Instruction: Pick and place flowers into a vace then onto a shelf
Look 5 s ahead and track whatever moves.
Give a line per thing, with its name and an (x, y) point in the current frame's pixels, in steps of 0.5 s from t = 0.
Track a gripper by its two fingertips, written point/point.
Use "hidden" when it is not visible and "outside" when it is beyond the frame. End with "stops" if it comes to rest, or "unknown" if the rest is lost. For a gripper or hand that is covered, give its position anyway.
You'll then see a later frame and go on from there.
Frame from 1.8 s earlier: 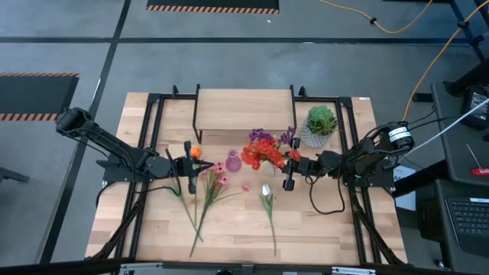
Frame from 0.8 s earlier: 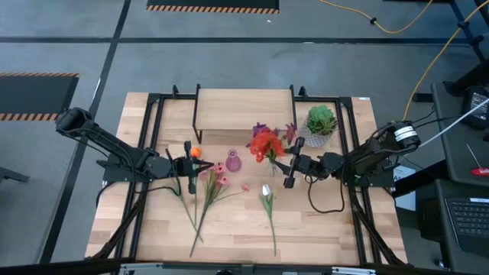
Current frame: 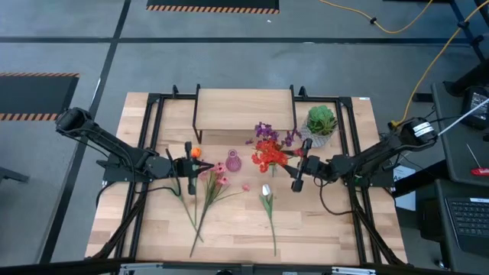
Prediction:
robot's left gripper: (215, 165)/(215, 165) (215, 165)/(215, 166) (214, 173)/(214, 173) (213, 180)/(213, 180) stops
robot's right gripper: (277, 162)/(280, 152) (282, 170)/(284, 160) (285, 177)/(288, 168) (284, 198)/(287, 191) (279, 212)/(279, 211) (276, 212)/(276, 212) (272, 215)/(277, 208) (270, 216)/(279, 207) (267, 217)/(276, 209) (267, 213)/(275, 206) (270, 211)/(273, 208)

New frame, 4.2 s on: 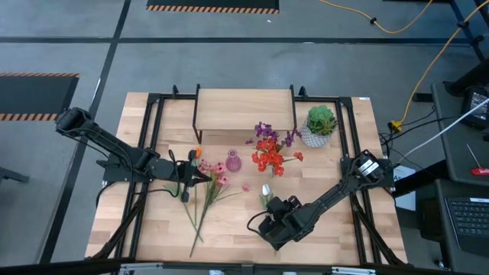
white tulip: (269, 211) (269, 210) (270, 209) (269, 205) (269, 201) (268, 196) (289, 187) (305, 175) (311, 163) (320, 162) (329, 162)
robot's right gripper: (267, 215)/(276, 207) (269, 212)/(275, 207) (273, 209)/(274, 208) (271, 205)/(272, 205) (264, 201)/(264, 200) (267, 198)/(267, 197) (289, 189)/(289, 189) (301, 179)/(301, 179) (303, 155)/(303, 155) (305, 157)/(305, 157) (314, 163)/(314, 163)

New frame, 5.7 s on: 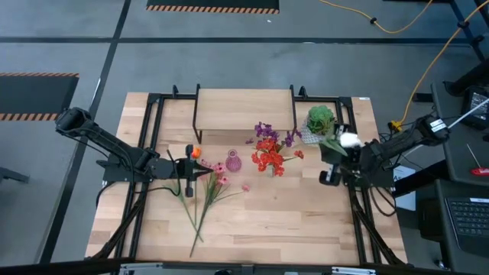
white tulip: (339, 145) (314, 137) (317, 144) (303, 147) (289, 149) (284, 151) (282, 155) (279, 157) (277, 159) (277, 159) (281, 158)
robot's right gripper: (322, 145)/(322, 145) (303, 142)/(303, 142) (307, 149)/(307, 149) (293, 154)/(293, 154) (282, 152)/(282, 152) (280, 154)/(280, 154) (279, 157)/(279, 157) (277, 159)/(277, 158) (276, 159)/(276, 159) (274, 161)/(275, 158) (276, 162)/(277, 155)

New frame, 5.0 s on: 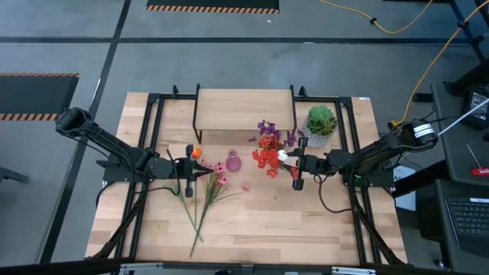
robot's left gripper: (213, 171)/(213, 171) (213, 171)/(213, 171) (213, 171)/(213, 171) (213, 172)/(213, 172) (213, 173)/(213, 173) (213, 173)/(213, 173) (213, 175)/(213, 176) (214, 166)/(214, 178) (214, 163)/(215, 177) (214, 171)/(216, 184) (208, 189)/(214, 201)
robot's right gripper: (276, 162)/(277, 155) (280, 162)/(281, 154) (282, 162)/(282, 155) (283, 164)/(283, 157) (289, 167)/(290, 161) (299, 165)/(300, 159) (300, 175)/(300, 173) (298, 182)/(298, 181) (297, 180)/(297, 180) (295, 182)/(295, 182) (295, 190)/(295, 190)

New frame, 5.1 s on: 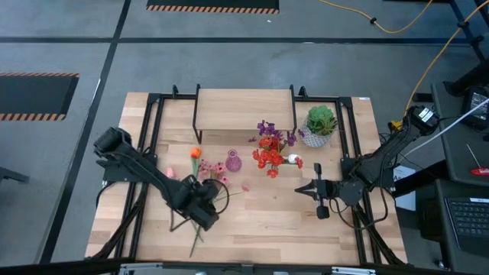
pink flower bunch: (212, 195) (212, 195) (212, 195) (213, 195) (215, 196) (215, 198) (215, 198) (216, 195) (224, 192) (230, 186) (223, 174)
robot's left gripper: (205, 192)/(212, 204) (201, 201)/(209, 211) (204, 203)/(212, 212) (207, 203)/(212, 208) (207, 207)/(208, 208) (208, 209)/(209, 209) (207, 211)/(207, 211) (208, 205)/(208, 205) (215, 202)/(215, 203) (230, 200)/(230, 200) (224, 178)/(224, 179)

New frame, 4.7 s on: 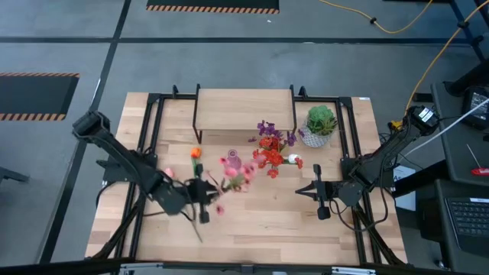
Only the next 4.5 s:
pink flower bunch: (231, 182) (218, 168) (202, 157) (203, 148) (206, 143) (211, 141) (223, 142) (227, 143) (229, 144) (232, 144)
robot's left gripper: (227, 190)/(227, 190) (226, 172)/(226, 172) (224, 155)/(224, 155) (224, 144)/(224, 144) (227, 140)/(227, 141) (228, 144)/(228, 144) (235, 146)/(235, 146) (236, 149)/(237, 149) stops
robot's right gripper: (296, 193)/(296, 192) (295, 193)/(295, 193) (295, 192)/(295, 192) (291, 183)/(291, 183) stops

